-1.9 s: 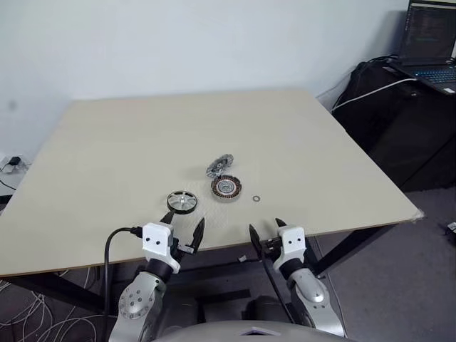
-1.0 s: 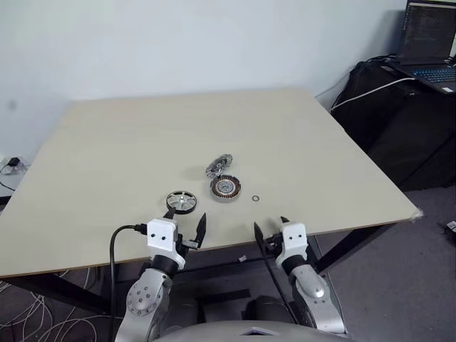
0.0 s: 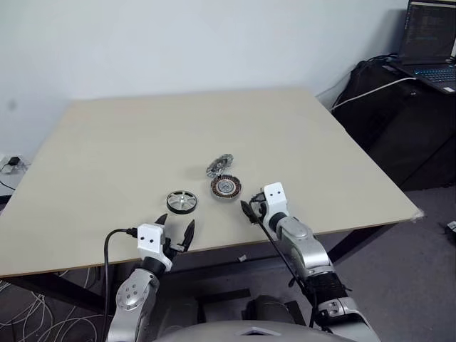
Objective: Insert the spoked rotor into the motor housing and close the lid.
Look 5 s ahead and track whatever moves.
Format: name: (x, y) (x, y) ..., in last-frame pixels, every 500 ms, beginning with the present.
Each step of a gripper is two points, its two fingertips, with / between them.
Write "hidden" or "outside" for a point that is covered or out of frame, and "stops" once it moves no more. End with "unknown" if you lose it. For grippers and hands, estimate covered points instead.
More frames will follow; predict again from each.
small metal ring: (256, 199) (256, 199) (254, 198) (248, 198) (231, 182) (223, 185) (221, 185) hidden hidden hidden hidden
left gripper: (167, 213)/(194, 219) (169, 211)/(197, 217) (172, 209)/(201, 215) (173, 209)/(203, 215) (173, 209)/(203, 214) (174, 209)/(202, 215) (171, 212)/(200, 217) (167, 215)/(195, 221) (171, 211)/(199, 215) (167, 212)/(195, 217) (171, 214)/(199, 219)
right gripper: (241, 200)/(262, 190) (241, 197)/(261, 187) (246, 196)/(257, 191) (245, 198)/(251, 196) (229, 182)/(234, 180) (221, 185)/(226, 183) (218, 185)/(223, 183) (216, 185)/(221, 183) (216, 185)/(221, 182) (214, 187)/(219, 185) (212, 186)/(217, 183)

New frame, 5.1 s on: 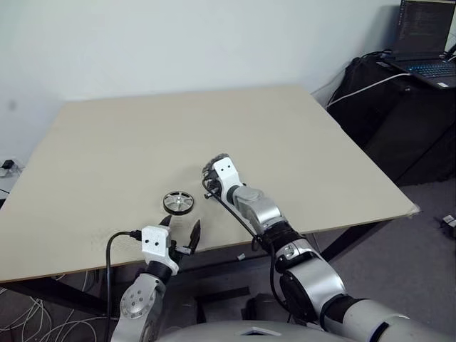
left gripper: (172, 214)/(199, 219) (182, 214)/(211, 220) (180, 214)/(209, 219) stops

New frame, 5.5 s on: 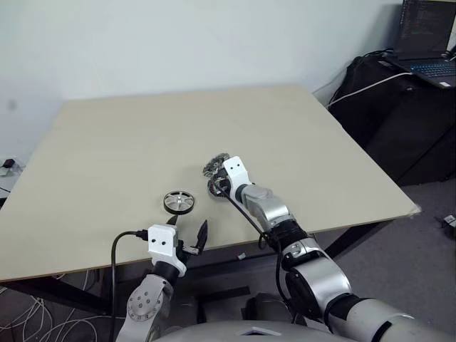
left gripper: (177, 214)/(207, 219) (172, 216)/(201, 219) (152, 220)/(180, 218) (157, 217)/(183, 217) (158, 217)/(184, 217) (162, 216)/(189, 216) (164, 216)/(190, 216) (162, 215)/(188, 213) (161, 214)/(183, 208) (167, 212)/(183, 207) (174, 210)/(183, 205)
right gripper: (217, 184)/(222, 182) (223, 186)/(228, 184) (235, 185)/(240, 183) (241, 183)/(246, 181) (227, 184)/(232, 182) (221, 186)/(226, 184) (221, 185)/(226, 183) (227, 188)/(232, 186) (235, 194)/(240, 192) (236, 196)/(240, 194) (237, 197)/(241, 196)

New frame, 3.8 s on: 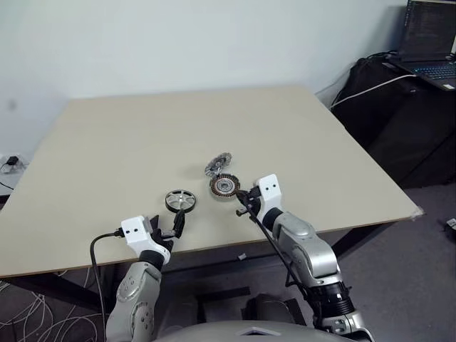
spoked rotor: (182, 202) (182, 202) (182, 202) (181, 200) (179, 196) (200, 189) (216, 187) (217, 182) (219, 176) (228, 175) (232, 173)
left gripper: (158, 214)/(183, 209) (165, 213)/(183, 207) (171, 211)/(183, 206) (177, 209)/(182, 204) (175, 205)/(179, 200) (193, 198)/(197, 194) (208, 196)/(212, 192) (210, 191)/(214, 186) (213, 183)/(217, 179) (221, 183)/(224, 178) (225, 181)/(228, 176)
right gripper: (235, 193)/(239, 191) (236, 195)/(240, 193) (237, 197)/(240, 195) (238, 198)/(242, 197) (239, 200)/(242, 198) (236, 203)/(240, 202) stops

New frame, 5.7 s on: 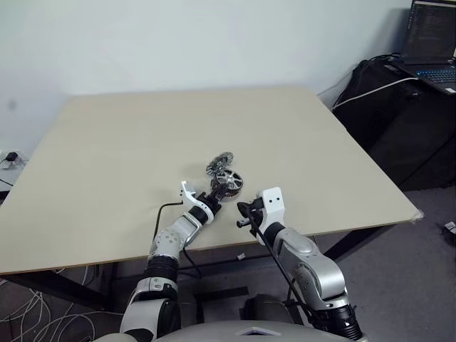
spoked rotor: (228, 181) (226, 183) (223, 185) stops
left gripper: (222, 188)/(227, 184) (225, 183)/(230, 178) (214, 181)/(219, 180) (198, 191)/(210, 189) (183, 193)/(202, 193) (190, 173)/(211, 179) (198, 186)/(218, 196) (197, 200)/(218, 211) stops
right gripper: (237, 204)/(240, 202) (237, 204)/(240, 202) (237, 201)/(240, 200) (236, 199)/(240, 198) (234, 194)/(237, 192) (227, 184)/(231, 182) (220, 180)/(224, 178) (215, 179)/(220, 177) (219, 184)/(223, 182) (222, 191)/(228, 184) (223, 197)/(229, 180)

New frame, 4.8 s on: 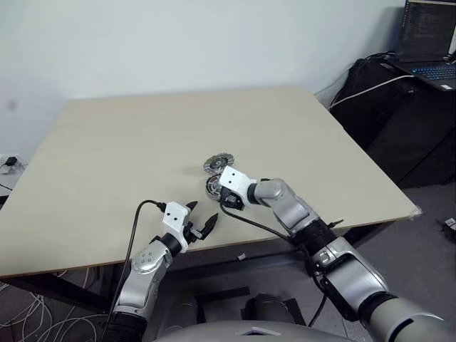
spoked rotor: (219, 185) (219, 185) (219, 185) (224, 181) (230, 181) (235, 197) (229, 201) (226, 197) stops
motor housing with copper coils: (219, 187) (219, 187) (219, 187) (224, 183) (230, 183) (235, 199) (229, 203) (226, 200) stops
round metal motor lid: (217, 163) (217, 163) (217, 163) (231, 164) (243, 166) (251, 179) (245, 184) (239, 182) stops
left gripper: (197, 201)/(218, 213) (197, 202)/(219, 212) (197, 202)/(219, 213) (197, 202)/(218, 213) (198, 201)/(219, 212) (199, 201)/(220, 211) (199, 201)/(220, 212) (192, 199)/(213, 209) (185, 194)/(207, 203) stops
right gripper: (222, 196)/(229, 181) (225, 199)/(229, 177) (224, 199)/(229, 177) (227, 197)/(233, 173) (232, 198)/(239, 173) (235, 213)/(245, 188) (221, 214)/(239, 190) (210, 211)/(228, 183) (204, 207)/(220, 177) (202, 206)/(217, 175) (201, 208)/(216, 178)

